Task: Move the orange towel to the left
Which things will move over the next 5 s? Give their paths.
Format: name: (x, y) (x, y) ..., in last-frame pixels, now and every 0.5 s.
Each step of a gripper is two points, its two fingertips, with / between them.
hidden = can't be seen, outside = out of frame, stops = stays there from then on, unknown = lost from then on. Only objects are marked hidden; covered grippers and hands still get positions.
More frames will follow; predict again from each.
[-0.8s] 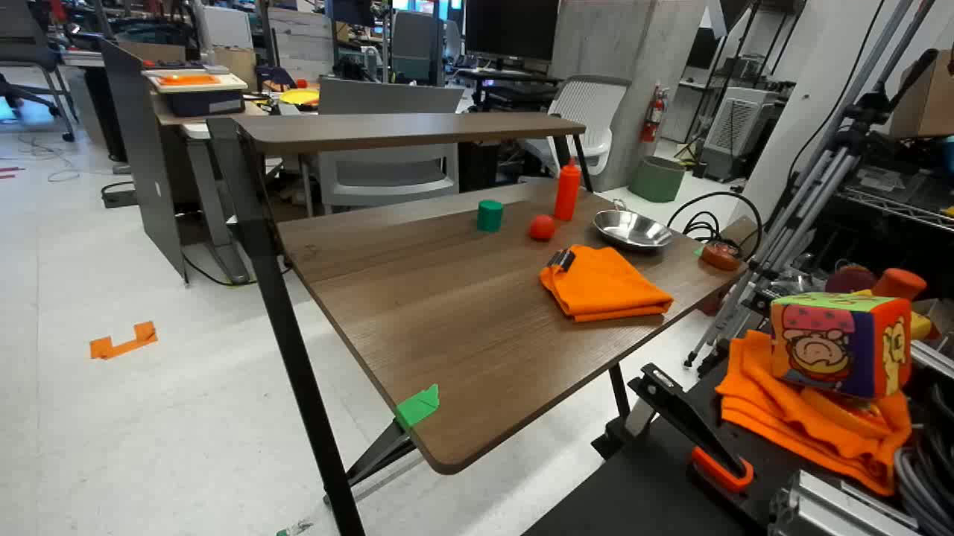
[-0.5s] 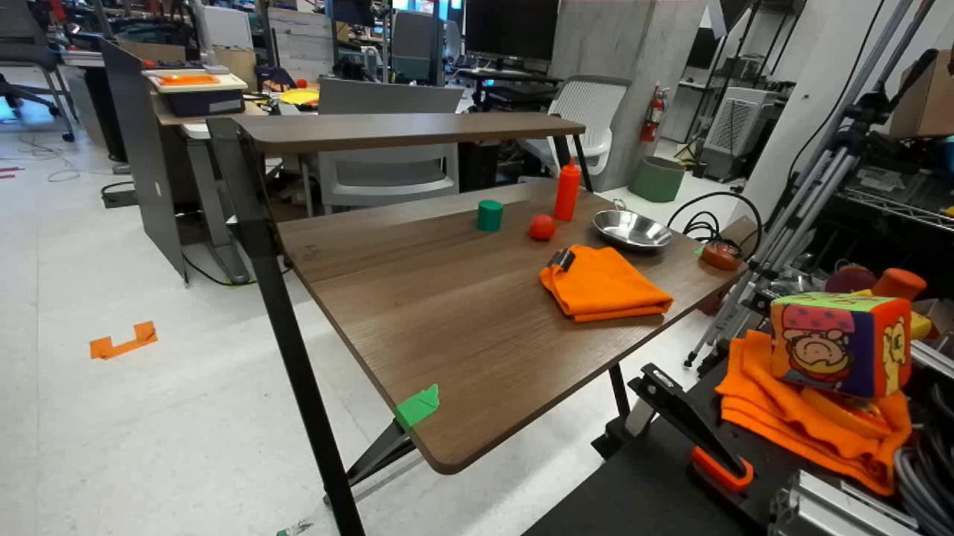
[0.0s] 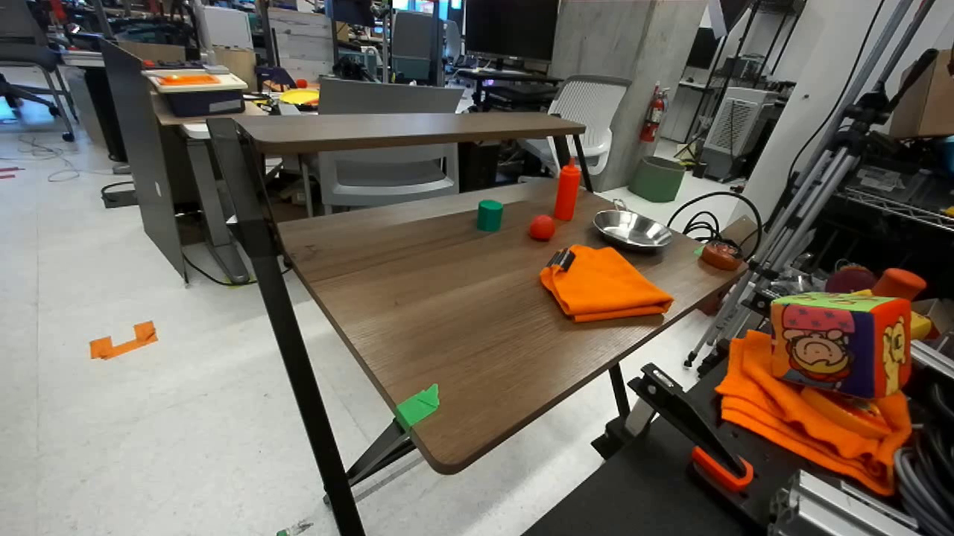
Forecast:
folded orange towel with clip: (605, 283) (605, 283) (605, 283) (605, 283) (605, 283) (605, 283) (605, 284) (541, 299) (507, 310) (484, 319) (470, 325)
gripper: outside outside outside (737, 77)/(705, 79) (681, 174)/(640, 185) (639, 239)/(595, 250) (615, 274)/(570, 290) (559, 298)/(512, 317) (474, 316)/(418, 336) (503, 284)/(452, 306) (531, 192)/(481, 202)

